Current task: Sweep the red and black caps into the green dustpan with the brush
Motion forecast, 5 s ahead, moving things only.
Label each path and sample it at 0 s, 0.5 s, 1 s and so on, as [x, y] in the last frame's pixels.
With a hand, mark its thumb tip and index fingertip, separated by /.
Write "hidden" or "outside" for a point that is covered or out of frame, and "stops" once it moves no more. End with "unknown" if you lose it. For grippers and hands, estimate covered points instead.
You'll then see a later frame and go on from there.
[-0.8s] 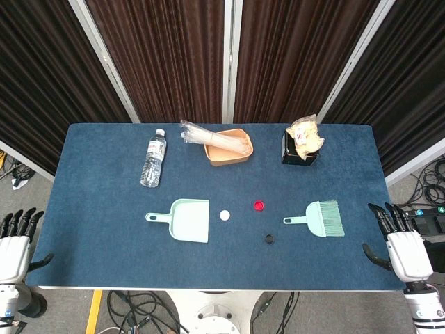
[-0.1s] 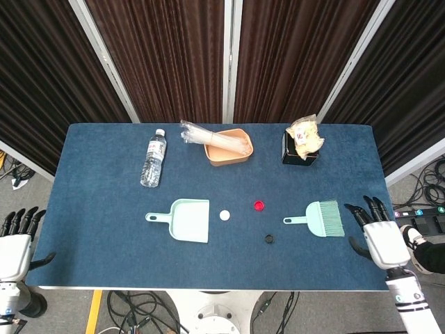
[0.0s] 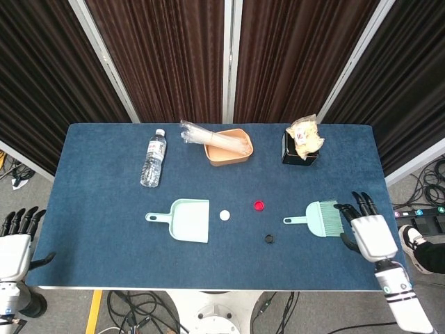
green hand brush: [320, 219] [320, 219] [320, 219] [320, 219] [320, 217] [318, 203] [318, 196] [321, 198] [322, 200] [320, 201] [303, 204]
left robot hand: [55, 253]/[45, 210] [55, 255]/[46, 211] [56, 255]/[47, 212] [56, 255]/[47, 212] [62, 247]/[55, 204] [95, 229]/[97, 195] [133, 224]/[142, 197] [151, 228]/[161, 202] [157, 227]/[165, 203] stops
right robot hand: [341, 234]/[334, 205] [306, 219]/[298, 205] [298, 222]/[292, 208] [294, 221]/[289, 209] [295, 218]/[289, 206] [300, 205]/[295, 189] [304, 198]/[299, 179] [306, 199]/[301, 181] [307, 201]/[303, 182] [305, 202]/[301, 183] [289, 206]/[283, 186]

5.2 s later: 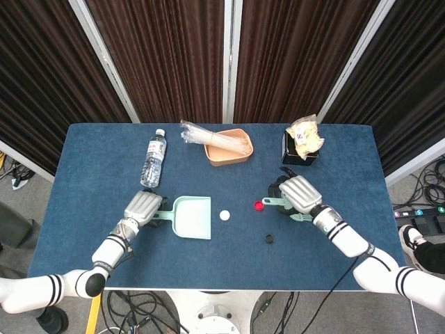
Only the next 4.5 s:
green dustpan: [186, 217] [191, 218] [195, 220] [199, 222] [203, 224] [208, 223] stops
green hand brush: [291, 205] [259, 214] [228, 225] [247, 226] [264, 229] [254, 228] [230, 223] [220, 219] [265, 212] [285, 219]
red cap: [259, 205] hidden hidden hidden [232, 221] [233, 221] hidden hidden [212, 219] [212, 219]
black cap: [269, 239] [269, 239] hidden [269, 239] hidden hidden hidden [219, 237] [213, 236] [213, 236]
white cap: [225, 215] [225, 215] hidden [221, 214] [226, 212] [231, 212] hidden hidden [213, 210] [213, 210]
left robot hand: [159, 223]/[167, 200] [163, 223]/[173, 200] [167, 225]/[177, 202] [171, 226]/[181, 204] [175, 227]/[186, 204] [180, 227]/[191, 205] [186, 227]/[197, 204] [186, 226]/[197, 203] [181, 216]/[192, 192] [138, 202]/[143, 173]
right robot hand: [277, 207]/[270, 188] [245, 215]/[238, 198] [213, 230]/[205, 215] [233, 231]/[226, 213] [253, 233]/[248, 215] [244, 230]/[241, 213] [220, 224]/[218, 209] [210, 223]/[208, 207] [253, 216]/[248, 200] [280, 216]/[265, 192]

